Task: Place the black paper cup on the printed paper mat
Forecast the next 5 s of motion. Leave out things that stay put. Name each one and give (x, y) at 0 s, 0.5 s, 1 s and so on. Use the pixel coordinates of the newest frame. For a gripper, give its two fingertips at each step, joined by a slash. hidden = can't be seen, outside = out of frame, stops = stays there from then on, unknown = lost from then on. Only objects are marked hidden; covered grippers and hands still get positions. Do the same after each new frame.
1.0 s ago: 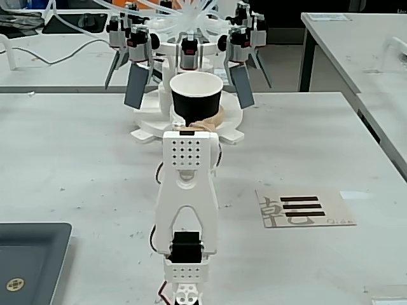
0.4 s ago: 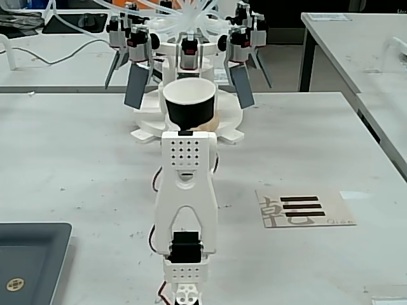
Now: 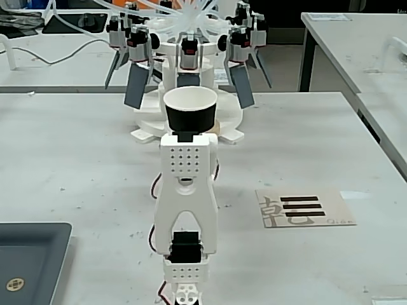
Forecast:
black paper cup: (190, 118) (191, 128) (191, 144) (220, 145) (249, 147) (277, 149) (286, 156) (295, 163) (304, 170) (304, 172) (304, 173)
gripper: (196, 131)/(194, 131) (196, 142)/(194, 142) (195, 160)/(194, 160) (216, 156)/(214, 156) (252, 161)/(251, 160) (278, 158)/(277, 158) (294, 159)/(292, 158) (303, 169)/(302, 168) (302, 177)/(302, 177) (310, 179)/(300, 175) (313, 181)/(280, 166)

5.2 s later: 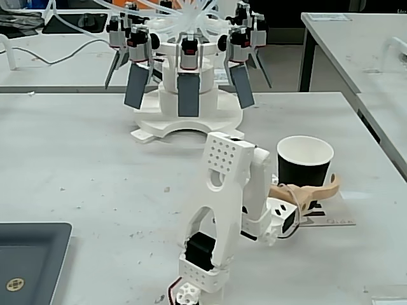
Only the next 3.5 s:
gripper: (311, 180)/(277, 164) (308, 159)/(277, 147) (293, 142)/(273, 135) (239, 124)/(226, 122) (196, 124)/(184, 124) (193, 112)/(184, 112) (193, 111)/(187, 111) (193, 111)/(193, 111)

